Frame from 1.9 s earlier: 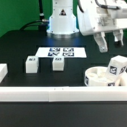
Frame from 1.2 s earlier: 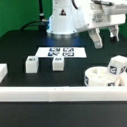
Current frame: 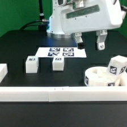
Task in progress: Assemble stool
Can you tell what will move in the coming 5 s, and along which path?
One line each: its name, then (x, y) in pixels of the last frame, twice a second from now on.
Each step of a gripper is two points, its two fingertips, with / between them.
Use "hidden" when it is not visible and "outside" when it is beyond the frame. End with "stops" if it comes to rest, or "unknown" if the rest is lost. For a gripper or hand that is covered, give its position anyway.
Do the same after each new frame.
gripper: (82, 49)/(98, 49) (73, 50)/(97, 49) (66, 52)/(90, 50) (41, 57)/(63, 57) (45, 59)/(67, 57) (44, 56)/(64, 56) (45, 59)/(65, 59) (46, 60)/(66, 60) (48, 60)/(68, 61) (47, 63)/(66, 64) (51, 64)/(63, 65)

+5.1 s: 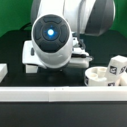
white stool leg: (57, 63) (62, 56) (69, 49) (77, 45) (84, 44) (88, 45) (88, 48) (87, 51) (92, 53) (95, 55) (97, 58)
gripper: (52, 64)/(62, 65) (59, 54)/(69, 54) (67, 46)/(78, 47) (73, 44)/(85, 45) (79, 43)/(91, 43) (82, 41)/(94, 41) (82, 46)/(94, 46) (81, 46)/(93, 46) (86, 48)/(99, 49) (89, 51)/(101, 51) (92, 53)/(104, 53)

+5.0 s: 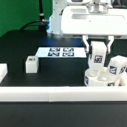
white stool leg: (97, 58) (94, 59) (91, 60) (88, 61) stops
round white stool seat: (103, 78) (101, 77) (99, 77) stops
white stool leg: (116, 68) (115, 68) (113, 68) (112, 68) stops
gripper: (92, 53)/(104, 53) (88, 54)/(100, 54) (85, 56)/(97, 57) (80, 56)/(103, 57) (80, 47)/(104, 47) (78, 47)/(102, 47) (81, 46)/(105, 45) (73, 49)/(97, 48) (73, 49)/(97, 50) (74, 50)/(98, 50) (75, 52)/(96, 53)

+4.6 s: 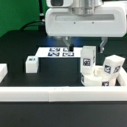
white stool leg: (88, 61) (88, 61) (88, 61) (92, 62) (94, 63) (95, 63) stops
round white stool seat: (99, 77) (99, 77) (100, 77) (103, 80) (104, 81) stops
white stool leg: (112, 68) (112, 68) (111, 68) (110, 73) (109, 74) stops
gripper: (73, 50)/(97, 51) (78, 52)/(93, 53) (79, 52)/(92, 53) (85, 52)/(93, 55) (90, 51)/(92, 55) (96, 52)/(90, 56) (97, 52)/(90, 56) (102, 44)/(91, 52) (96, 44)/(99, 49) (92, 47)/(111, 48) (84, 50)/(109, 47)

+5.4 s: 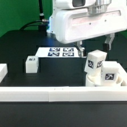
white stool leg: (95, 63) (95, 63) (95, 63) (95, 63) (94, 63) (92, 63) (93, 63) (94, 62) (97, 61) stops
white stool leg: (110, 74) (110, 74) (110, 74) (107, 74) (105, 74) (105, 74) (105, 74) (104, 74) (100, 73) (96, 72) (96, 72)
gripper: (85, 56)/(105, 50) (84, 57)/(100, 51) (86, 58)/(104, 52) (90, 57)/(99, 54) (88, 55)/(101, 55) (89, 54)/(99, 56) (94, 53)/(97, 56) (100, 53)/(96, 56) (103, 53)/(96, 56) (105, 53)/(97, 56) (105, 46)/(96, 50)

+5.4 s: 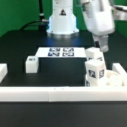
white stool leg: (96, 61) (96, 61) (96, 61) (96, 61) (96, 61) (96, 61) (95, 61) (95, 61) (97, 61) (100, 62) (102, 62)
gripper: (99, 47)/(103, 50) (92, 46)/(110, 47) (87, 49)/(111, 46) (85, 50)/(107, 47) (87, 52)/(107, 48) (86, 56)/(105, 52) (89, 56)/(101, 53) (90, 55)/(101, 54) (92, 54)/(104, 56) (97, 54)/(106, 57) (102, 54)/(102, 57)

